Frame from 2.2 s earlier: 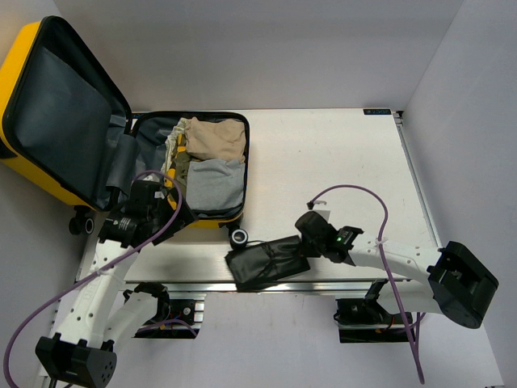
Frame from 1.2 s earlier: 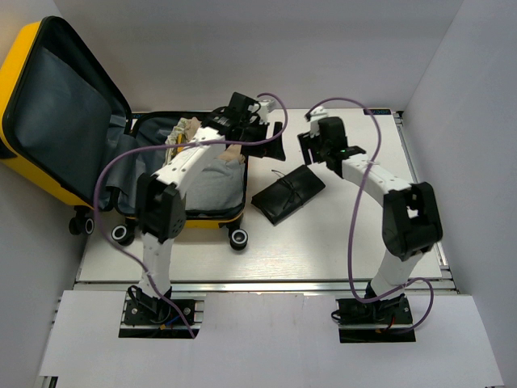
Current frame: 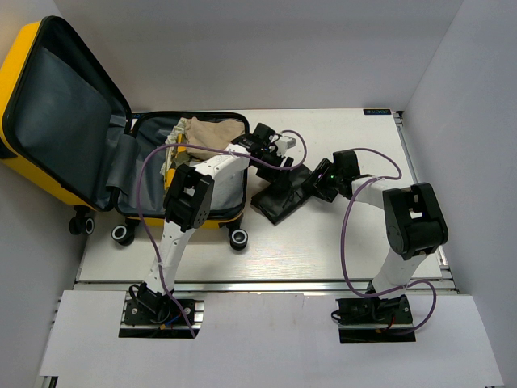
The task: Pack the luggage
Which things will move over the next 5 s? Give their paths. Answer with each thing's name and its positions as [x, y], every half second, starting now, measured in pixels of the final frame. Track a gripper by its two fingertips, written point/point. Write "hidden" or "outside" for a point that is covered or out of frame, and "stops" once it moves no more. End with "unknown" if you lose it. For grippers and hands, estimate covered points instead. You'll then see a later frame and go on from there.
black leather pouch: [288, 195] [288, 196] [289, 192] [278, 163] [230, 148] [162, 157] [149, 161] [149, 164] stops
robot's left gripper: [275, 184]/[288, 190] [277, 193]/[286, 197] [278, 195]/[282, 196] [270, 158]/[275, 159] [221, 137]/[227, 137] [155, 144]/[161, 145] [136, 152]/[142, 153] [141, 154]/[146, 156] [122, 122]/[151, 125] [76, 156]/[105, 138] [21, 132]/[55, 114]
robot's right gripper: [303, 184]/[314, 194] [307, 183]/[307, 183] [306, 182]/[306, 182] [291, 149]/[297, 150] [285, 154]/[302, 155] [304, 167]/[325, 168] [307, 175]/[329, 175] [310, 178]/[332, 178] [310, 179]/[333, 179] [300, 185]/[321, 184] [275, 189]/[294, 184]

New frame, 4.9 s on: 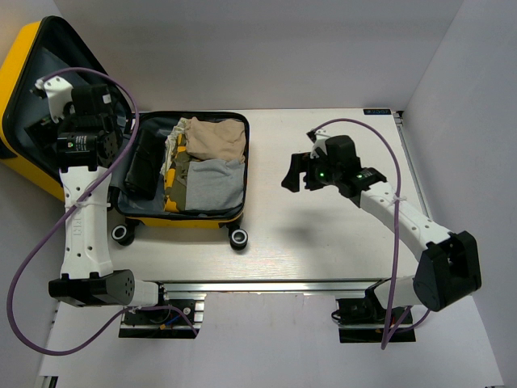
yellow Pikachu suitcase: [123, 144] [123, 144] [123, 144] [123, 144] [140, 150] [168, 160] [173, 166] [174, 167] [173, 167] [174, 164] [194, 160]
robot's left gripper: [43, 156]/[73, 136] [8, 104]/[47, 96] [8, 87]/[43, 85] [11, 90]/[11, 90] [69, 69]/[70, 69] [237, 123]/[245, 126] [210, 83]/[238, 84] [97, 139]/[121, 126] [70, 188]/[90, 170] [93, 171]/[111, 150] [127, 164]/[149, 151]
robot's right gripper: [282, 183]/[302, 179] [266, 191]/[286, 186] [274, 191]/[295, 186] [282, 197]/[304, 192] [281, 198]/[303, 194] [286, 199]/[308, 196] [284, 201]/[306, 199] [259, 201]/[280, 196] [234, 190]/[254, 184] [240, 158]/[262, 153] [280, 144]/[304, 144]

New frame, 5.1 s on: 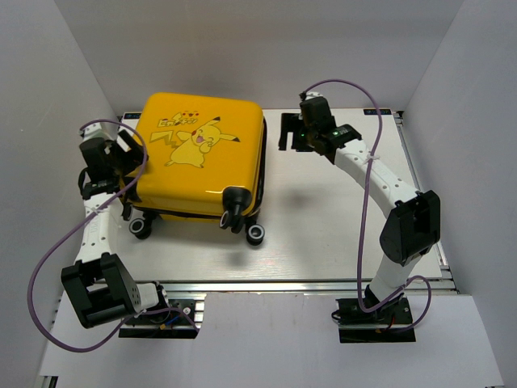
yellow Pikachu suitcase: [197, 160] [259, 157] [260, 157] [260, 154] [260, 153] [269, 159] [285, 169] stops
robot's left gripper: [127, 164]/[149, 151] [182, 179]/[204, 169] [171, 121]/[194, 107] [175, 109]/[194, 97] [181, 134]/[195, 124] [183, 186]/[197, 177] [179, 193]/[201, 180] [189, 191]/[210, 179] [187, 180]/[209, 170] [193, 166]/[215, 158] [192, 178]/[213, 169]
robot's right gripper: [280, 144]/[304, 144] [343, 153]/[370, 160] [362, 192]/[388, 203] [332, 225]/[354, 235] [331, 185]/[352, 195] [351, 150]/[373, 158] [367, 154]/[388, 165] [378, 156]/[399, 170] [367, 171]/[387, 184] [368, 175]/[389, 187] [365, 175]/[386, 187]

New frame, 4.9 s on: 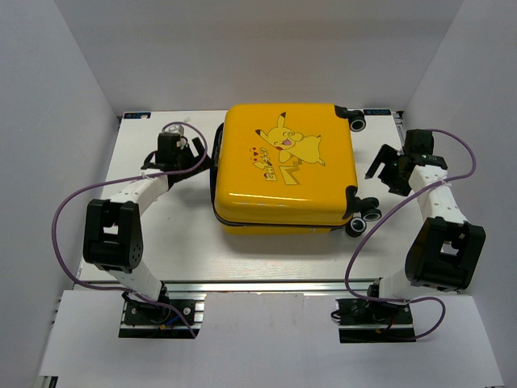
yellow Pikachu suitcase: [286, 168] [286, 168] [284, 167] [278, 165] [275, 164] [274, 167] [274, 168] [274, 166] [275, 163] [276, 161] [278, 157]
robot's left gripper: [193, 173]/[214, 164] [192, 180]/[213, 171] [201, 179]/[215, 173] [207, 173]/[209, 172] [202, 174]/[205, 173] [202, 185]/[205, 184] [202, 185]/[204, 184] [201, 184]/[204, 183] [203, 177]/[205, 175] stops
robot's right gripper: [367, 177]/[388, 189] [355, 175]/[376, 185] [355, 173]/[378, 182] [342, 156]/[362, 159] [339, 135]/[363, 138] [332, 172]/[356, 171] [305, 244]/[323, 238] [302, 224]/[322, 219] [302, 216]/[314, 213] [310, 211]/[310, 211] [324, 204]/[324, 204]

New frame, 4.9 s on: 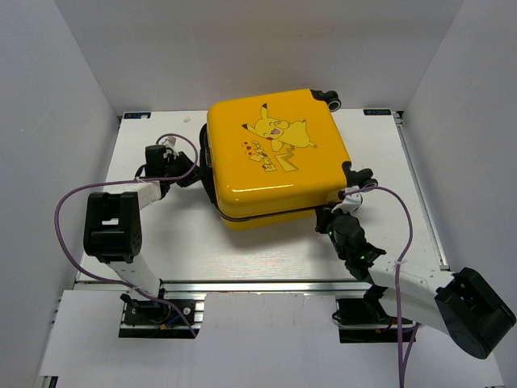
yellow Pikachu suitcase: [278, 158] [277, 153] [278, 148] [278, 145] [278, 145] [277, 144] [276, 142] [274, 140] [270, 139] [252, 150] [238, 163]
robot's left gripper: [203, 175]/[205, 173] [203, 173]/[206, 171] [205, 172]/[207, 170] [206, 171]/[208, 169] [204, 169]/[207, 167] [204, 168]/[206, 166] [203, 167]/[205, 165] [203, 166]/[205, 164] [197, 156]/[200, 154] [191, 134]/[194, 133] [172, 148]/[189, 136]
robot's right gripper: [319, 207]/[319, 207] [335, 198]/[335, 198] [347, 186]/[347, 186] [358, 174]/[358, 174] [352, 174]/[352, 174] [348, 173]/[348, 173] [351, 163]/[351, 163] [344, 148]/[344, 148] [322, 115]/[322, 115] [315, 156]/[315, 156] [301, 184]/[301, 184]

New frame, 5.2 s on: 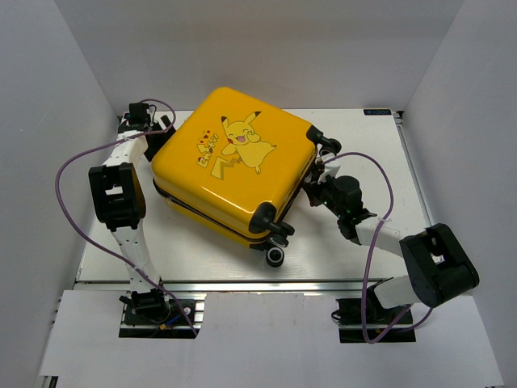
yellow Pikachu suitcase: [235, 167] [230, 176] [230, 176] [232, 174] [242, 160] [247, 151] stops
robot's left gripper: [163, 155]/[181, 143] [144, 108]/[166, 95] [151, 163]/[173, 148] [157, 232]/[176, 212] [162, 204]/[179, 184] [159, 164]/[178, 147] [198, 183]/[220, 172] [226, 211]/[256, 206] [221, 219]/[250, 213] [225, 219]/[242, 213] [233, 212]/[248, 203]
robot's right gripper: [302, 184]/[302, 184] [299, 186]/[299, 186] [299, 187]/[299, 187] [299, 188]/[299, 188] [298, 189]/[298, 189] [289, 190]/[289, 190] [287, 190]/[287, 190] [288, 191]/[288, 191] [289, 192]/[289, 192] [298, 189]/[298, 189] [311, 176]/[311, 176]

